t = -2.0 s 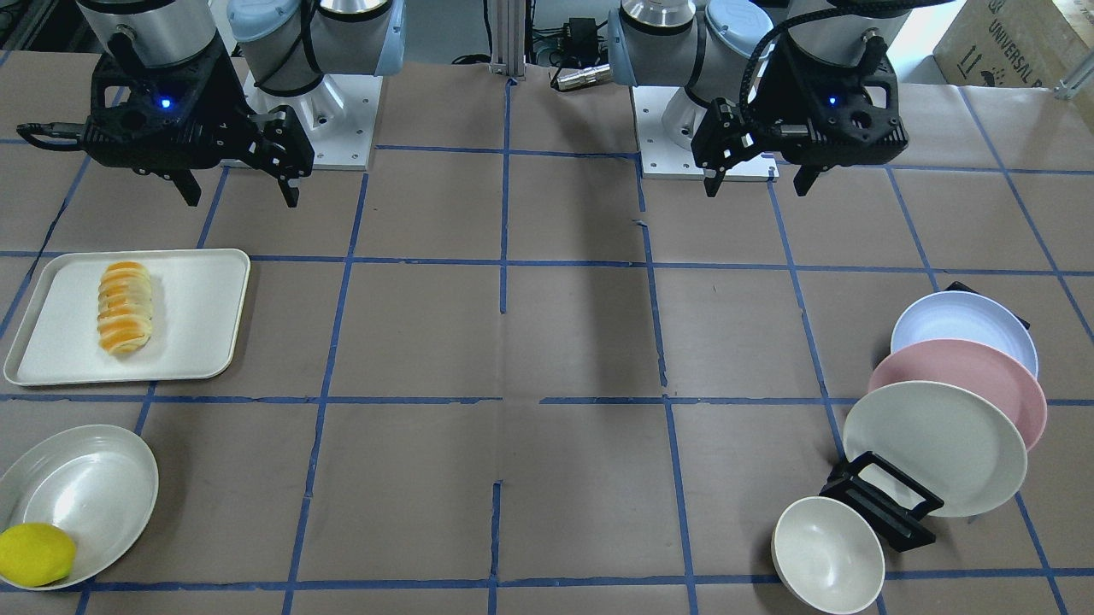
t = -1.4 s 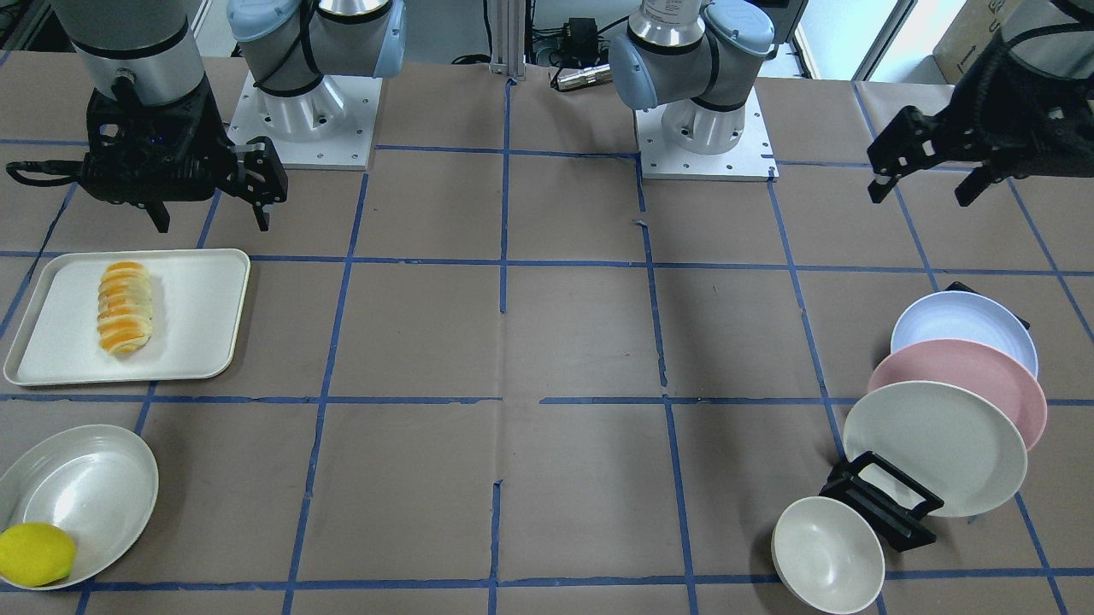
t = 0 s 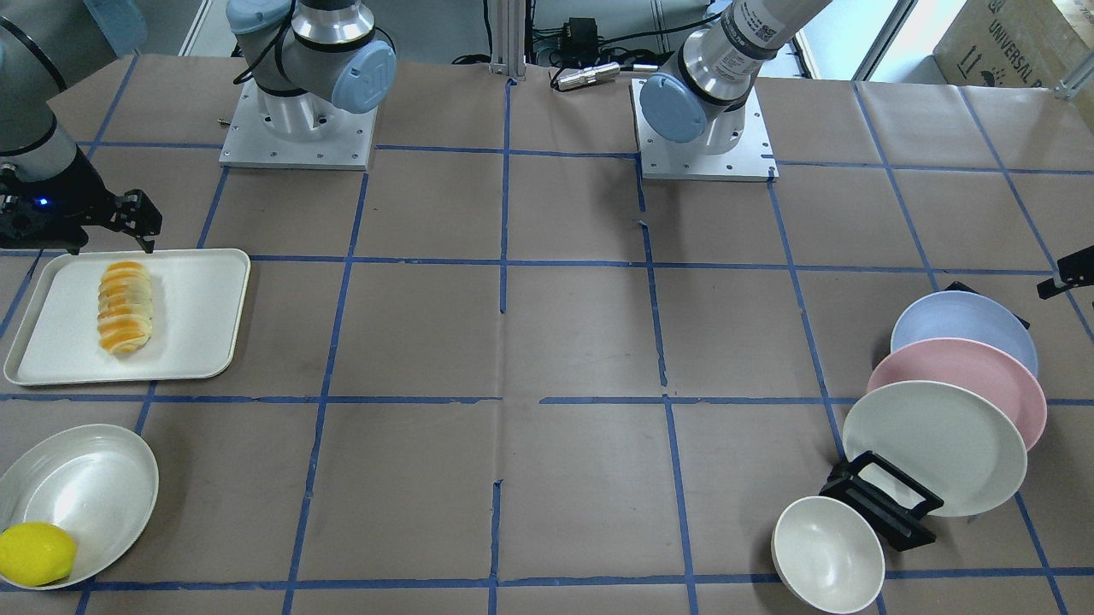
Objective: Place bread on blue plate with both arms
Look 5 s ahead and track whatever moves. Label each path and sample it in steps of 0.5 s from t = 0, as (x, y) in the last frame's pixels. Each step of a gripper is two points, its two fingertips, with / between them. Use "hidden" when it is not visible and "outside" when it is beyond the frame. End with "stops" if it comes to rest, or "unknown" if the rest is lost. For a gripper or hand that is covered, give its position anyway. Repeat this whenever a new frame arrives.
striped bread roll: (125, 307) (125, 307) (125, 307) (125, 307) (129, 309) (120, 306) (101, 282) (81, 234) (65, 160) (69, 109) (129, 123)
blue plate: (964, 347) (964, 347) (964, 347) (964, 347) (975, 347) (1002, 324) (1031, 267) (1026, 212) (897, 239) (774, 272) (665, 316)
robot's left gripper: (1091, 308)/(1041, 293) (1077, 365)/(1030, 348) (1046, 378)/(1005, 361) (1024, 379)/(1003, 370) (1032, 378)/(1030, 377) (1065, 357)/(1062, 356) outside outside (1056, 269)/(1051, 266) (829, 304)/(825, 302) (658, 357)/(655, 355)
robot's right gripper: (149, 250)/(80, 251) (148, 278)/(84, 280) (145, 301)/(84, 303) (152, 311)/(93, 312) (157, 314)/(111, 316) (137, 316)/(122, 317) (110, 298)/(99, 299) (91, 237)/(79, 237) (75, 162)/(63, 162) (83, 118)/(70, 117) (150, 134)/(137, 132)

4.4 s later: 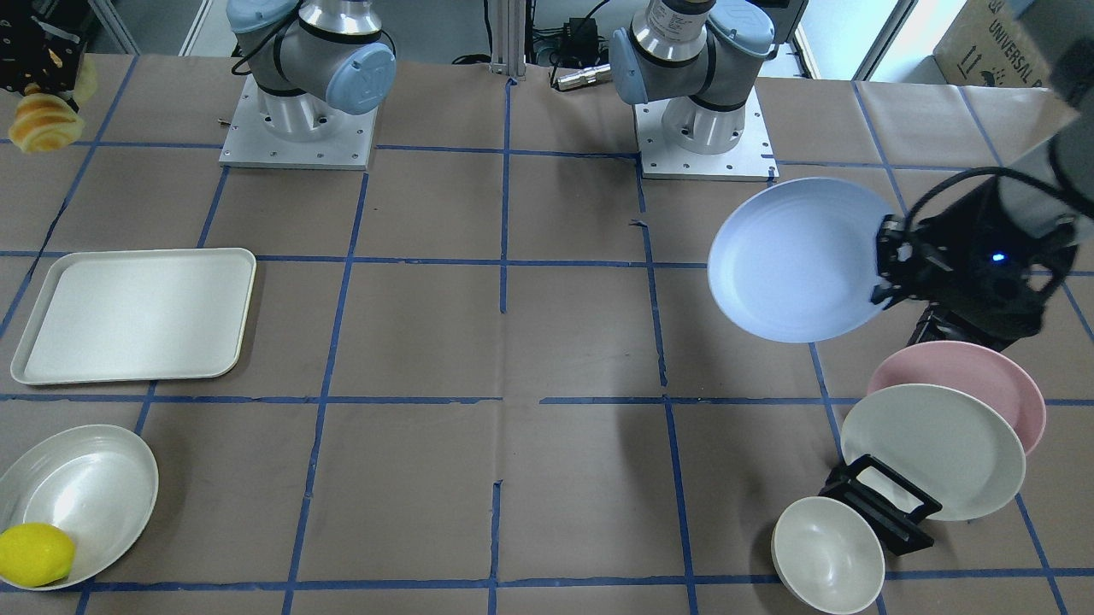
striped bread roll: (53, 106) (113, 119) (172, 132) (232, 156) (291, 209) (350, 262) (405, 308) (446, 333) (487, 358) (505, 376) (504, 386)
blue plate: (803, 260) (695, 304) (586, 349) (507, 382) (506, 387) (505, 393) stops
robot's left gripper: (892, 299)/(887, 296) (694, 338)/(690, 335) (607, 389)/(604, 387) (564, 416)/(558, 413) (607, 422)/(559, 404) (710, 358)/(635, 340) (761, 249)/(678, 235) (790, 224)/(707, 213) (787, 218)/(705, 209) (788, 223)/(705, 213) (788, 229)/(706, 222)
robot's right gripper: (71, 121)/(58, 120) (135, 128)/(122, 127) (184, 142)/(171, 140) (242, 154)/(230, 153) (279, 166)/(266, 165) (352, 217)/(340, 217) (424, 306)/(413, 306) (489, 331)/(479, 332) (510, 356)/(500, 357) (514, 374)/(504, 375) (516, 385)/(490, 388)

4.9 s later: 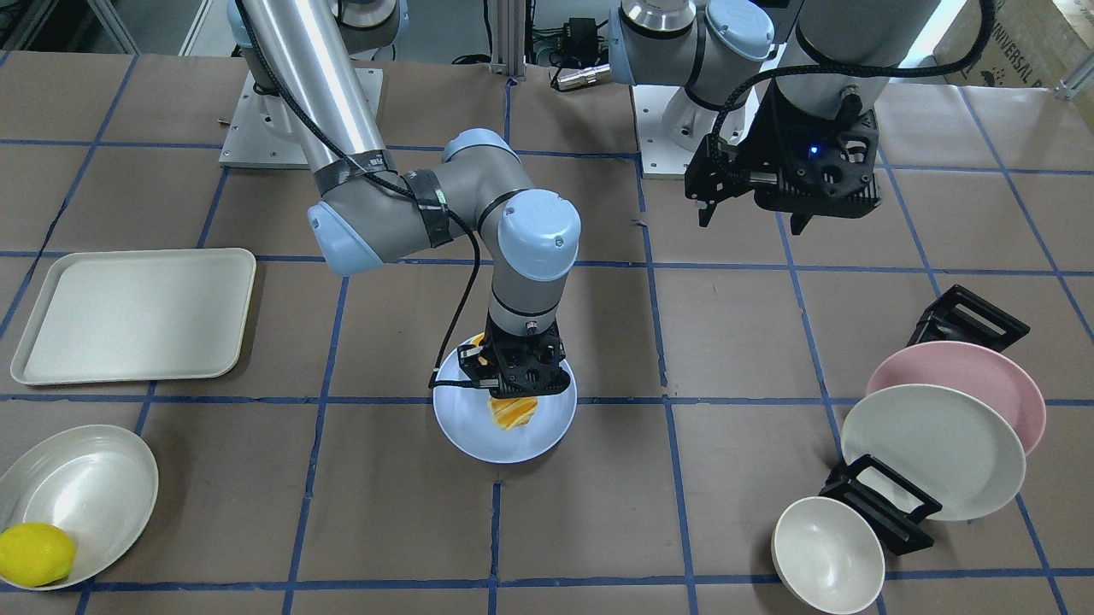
robot's right gripper: (515, 385)/(495, 387) (534, 381)/(474, 386) (532, 381)/(469, 385) (508, 349)/(437, 351) (363, 298)/(271, 300) (211, 262)/(109, 258) (227, 183)/(134, 178) (282, 177)/(193, 173) (305, 199)/(211, 198) (299, 210)/(205, 209) (298, 211)/(204, 209)

